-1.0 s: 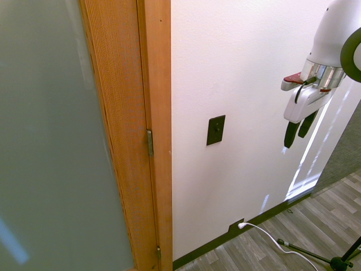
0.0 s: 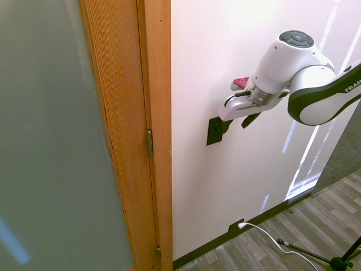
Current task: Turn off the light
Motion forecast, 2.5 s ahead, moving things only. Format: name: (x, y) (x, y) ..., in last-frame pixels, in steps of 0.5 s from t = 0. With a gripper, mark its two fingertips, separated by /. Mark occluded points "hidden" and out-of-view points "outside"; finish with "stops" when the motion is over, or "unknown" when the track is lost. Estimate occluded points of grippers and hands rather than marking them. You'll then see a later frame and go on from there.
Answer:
robot gripper: (223, 133)/(244, 128) (216, 133)/(235, 127) (217, 130)/(227, 124) (217, 130)/(222, 128) (217, 136)/(220, 134) (217, 139)/(221, 137)

